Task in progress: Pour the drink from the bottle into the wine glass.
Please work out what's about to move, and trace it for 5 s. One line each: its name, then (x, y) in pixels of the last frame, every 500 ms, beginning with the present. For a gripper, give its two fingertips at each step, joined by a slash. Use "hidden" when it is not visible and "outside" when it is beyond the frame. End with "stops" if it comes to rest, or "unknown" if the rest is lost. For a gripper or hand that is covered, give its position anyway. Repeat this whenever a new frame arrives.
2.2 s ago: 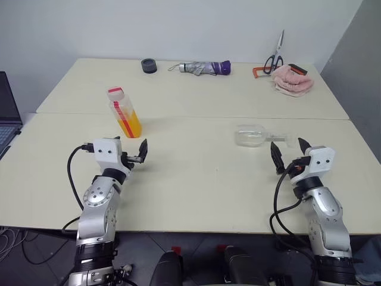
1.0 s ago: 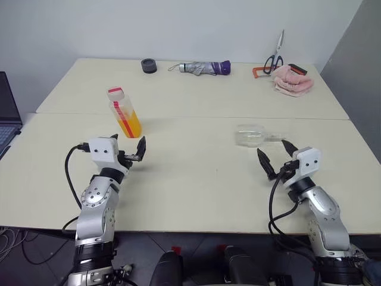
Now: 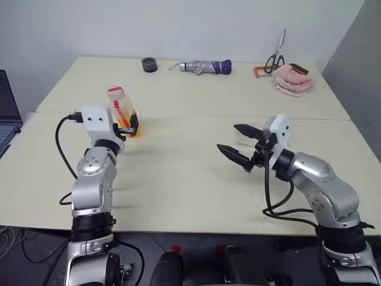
clear bottle of orange drink: (126, 114) (126, 114) (126, 114) (126, 114) (127, 114) (127, 113) (132, 113) (157, 120) (200, 138) (223, 149) (225, 150)
bottle cap with red stripe: (116, 93) (116, 93) (116, 93) (116, 93) (118, 93) (119, 92) (125, 92) (152, 98) (199, 116) (225, 129) (229, 132)
left gripper: (108, 112)/(136, 113) (108, 107)/(135, 107) (112, 104)/(138, 105) (112, 100)/(138, 100) (115, 98)/(135, 97) (116, 97)/(132, 97) (121, 97)/(138, 97) (151, 102)/(166, 106) (203, 118)/(213, 129) (230, 130)/(235, 148) (233, 132)/(239, 151)
right gripper: (217, 145)/(233, 126) (207, 146)/(223, 127) (202, 148)/(217, 127) (200, 148)/(216, 127) (200, 147)/(216, 126) (199, 145)/(215, 125) (201, 143)/(217, 123) (209, 144)/(225, 123) (222, 150)/(239, 127) (218, 141)/(237, 119) (212, 134)/(227, 117)

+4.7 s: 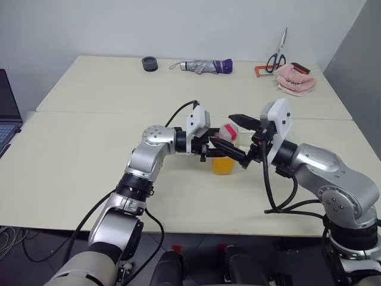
clear bottle of orange drink: (225, 151) (225, 150) (228, 153) (226, 148) (224, 147) (224, 146) (223, 146) (222, 144) (222, 142) (223, 142) (225, 144)
bottle cap with red stripe: (229, 132) (229, 132) (232, 136) (228, 131) (228, 129) (228, 129) (227, 129) (224, 126) stops
left gripper: (233, 132)/(238, 151) (233, 132)/(240, 150) (237, 135)/(243, 155) (233, 130)/(239, 150) (231, 128)/(236, 147) stops
right gripper: (210, 138)/(229, 117) (213, 131)/(225, 118) (218, 138)/(223, 123) (221, 146)/(233, 120) (218, 138)/(234, 117) (213, 126)/(233, 115) (213, 128)/(227, 118) (213, 133)/(233, 115) (210, 131)/(236, 112) (210, 123)/(229, 114) (212, 130)/(221, 118)

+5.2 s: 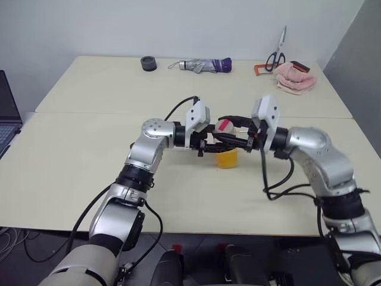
left gripper: (230, 128)/(236, 146) (228, 127)/(233, 146) (225, 128)/(230, 148) (225, 130)/(229, 150) (224, 132)/(229, 151) stops
right gripper: (212, 135)/(218, 119) (211, 135)/(224, 115) (210, 137)/(229, 112) (211, 136)/(230, 111) (211, 134)/(231, 110) (212, 135)/(232, 110) stops

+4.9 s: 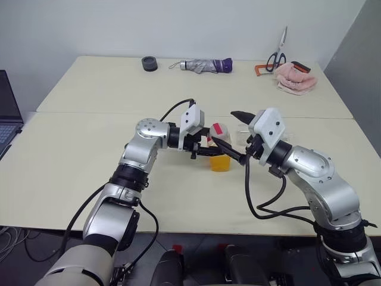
right gripper: (211, 137)/(230, 113) (213, 139)/(233, 114) (216, 139)/(236, 114) (220, 137)/(240, 113) (221, 137)/(240, 113) (221, 137)/(240, 113) (225, 141)/(243, 115) (226, 147)/(241, 119) (214, 143)/(228, 119) (208, 138)/(217, 121) (212, 136)/(220, 122)

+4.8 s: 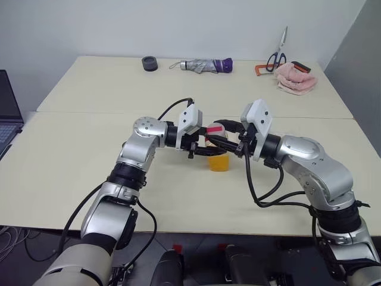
clear bottle of orange drink: (217, 148) (217, 148) (217, 148) (216, 148) (208, 141) (174, 120) (132, 108) (127, 107) (128, 106) (128, 106) (134, 105)
bottle cap with red stripe: (215, 132) (232, 133) (249, 134) (269, 154) (281, 173) hidden hidden hidden hidden hidden hidden
left gripper: (222, 132)/(227, 151) (222, 132)/(227, 151) (222, 132)/(227, 151) (221, 132)/(226, 150) (211, 125)/(218, 142) (171, 105)/(184, 117) (124, 95)/(140, 100) (117, 94)/(133, 97) (114, 104)/(134, 107) (111, 114)/(136, 118) (121, 126)/(148, 135)
right gripper: (205, 135)/(213, 122) (222, 136)/(230, 123) (239, 138)/(248, 125) (255, 157)/(271, 145) (255, 168)/(274, 153) (205, 160)/(217, 133) (178, 157)/(189, 131) (171, 155)/(182, 128) (180, 158)/(192, 130) (188, 160)/(202, 132) (236, 154)/(255, 129)

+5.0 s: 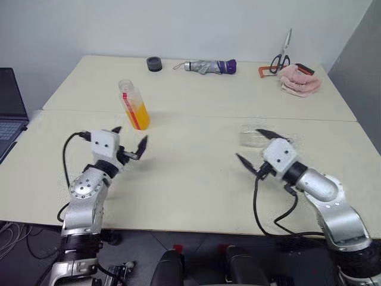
clear bottle of orange drink: (134, 105) (127, 107) (127, 107) (123, 107) (123, 107) (126, 107) stops
clear wine glass: (267, 136) (261, 135) (261, 135) (260, 133) (218, 117) (201, 121) (193, 125) (196, 127) stops
left gripper: (121, 126)/(148, 135) (190, 138)/(199, 161) (198, 136)/(207, 160) (195, 139)/(205, 162) (159, 141)/(175, 155) (144, 129)/(163, 144) (136, 121)/(155, 137) (138, 120)/(157, 137) (141, 119)/(159, 137) (143, 119)/(161, 137) (136, 126)/(156, 140)
right gripper: (236, 154)/(255, 129) (285, 142)/(288, 119) (276, 139)/(280, 119) (273, 134)/(274, 126) (226, 127)/(229, 124) (203, 134)/(206, 132) (189, 139)/(194, 137) (188, 144)/(197, 138) (188, 151)/(204, 139) (202, 160)/(219, 146) (217, 173)/(232, 155)

